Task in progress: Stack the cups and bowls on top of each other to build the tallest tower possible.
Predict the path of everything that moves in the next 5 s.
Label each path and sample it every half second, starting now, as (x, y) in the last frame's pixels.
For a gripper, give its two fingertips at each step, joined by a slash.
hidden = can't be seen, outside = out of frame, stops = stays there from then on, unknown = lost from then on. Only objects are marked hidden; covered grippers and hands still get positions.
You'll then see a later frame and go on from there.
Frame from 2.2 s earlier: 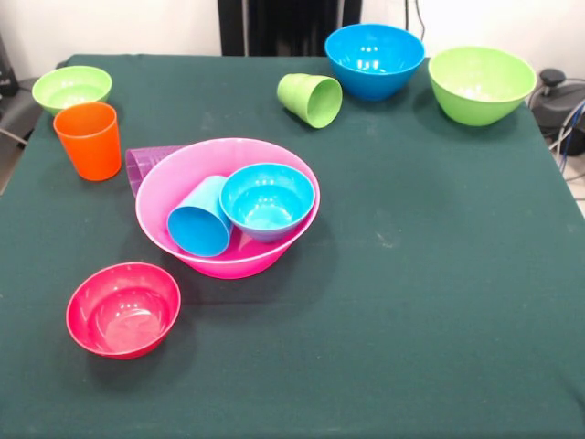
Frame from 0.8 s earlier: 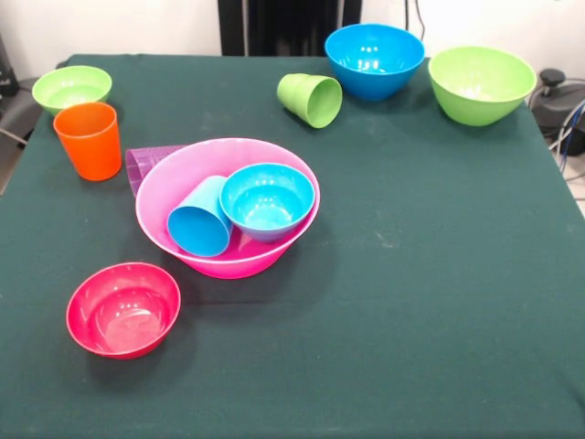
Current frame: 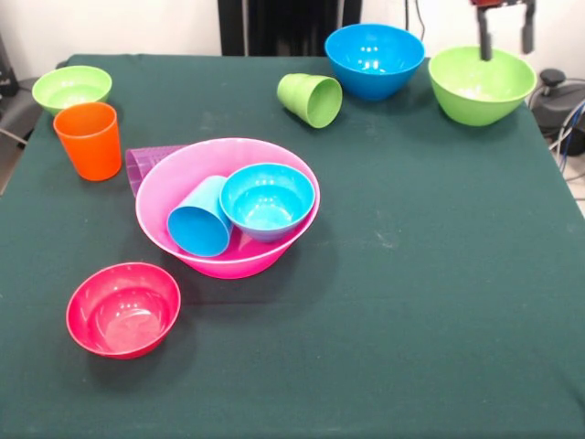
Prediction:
gripper: (528, 52)/(497, 58) (486, 75)/(457, 78) (487, 97)/(459, 98) (495, 103)/(466, 104) (514, 93)/(485, 95) (554, 51)/(522, 55) (558, 40)/(526, 52) (555, 11)/(523, 23) outside outside/(530, 1) (515, 45)/(489, 50)

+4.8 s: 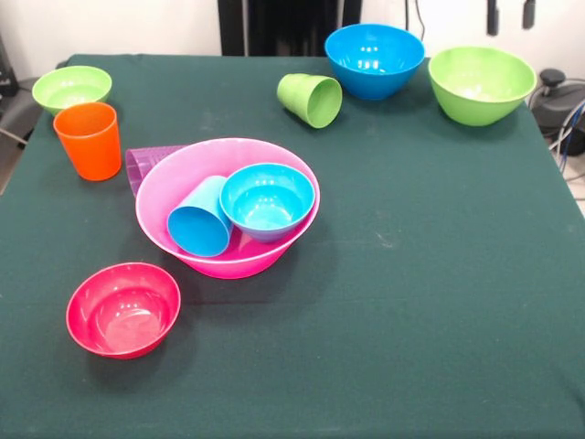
gripper: (530, 26)/(504, 31) (498, 68)/(472, 73) (474, 93)/(450, 97) (473, 90)/(448, 92) (476, 91)/(452, 94) (476, 97)/(454, 100) (477, 108)/(456, 110) (457, 114)/(436, 116) (451, 116)/(431, 118) (452, 115)/(432, 117) (455, 109)/(433, 111)

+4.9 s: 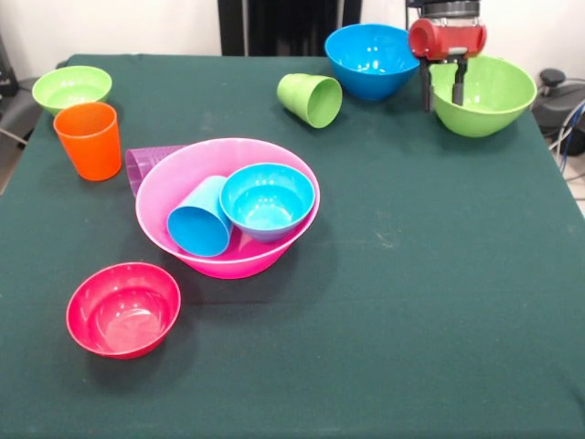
large green bowl: (480, 94) (479, 96) (479, 96) (479, 96) (479, 96) (480, 97) (483, 100) (485, 101) (478, 111) (534, 145) (576, 91)
gripper: (455, 111)/(434, 113) (458, 107)/(436, 109) (459, 108)/(437, 110) (459, 111)/(438, 113) (460, 121)/(441, 124) (454, 128)/(435, 132) (453, 129)/(443, 131) (454, 129)/(445, 130) (442, 135)/(439, 136) (465, 160)/(465, 160) (561, 97)/(561, 97)

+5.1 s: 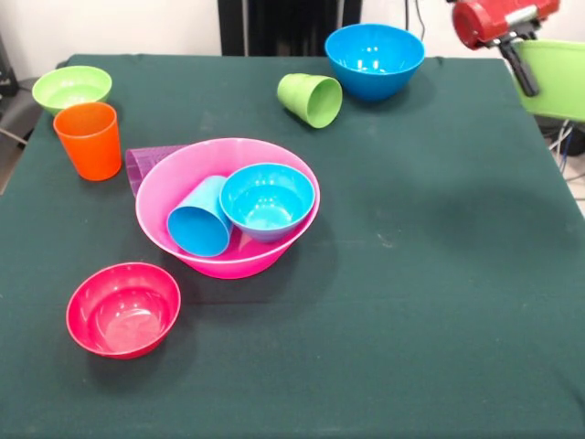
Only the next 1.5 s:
large green bowl: (583, 80) (516, 66) (442, 53) (445, 50)
gripper: (557, 92)/(557, 92) (493, 80)/(493, 80) (400, 65)/(400, 65) (381, 63)/(381, 63)

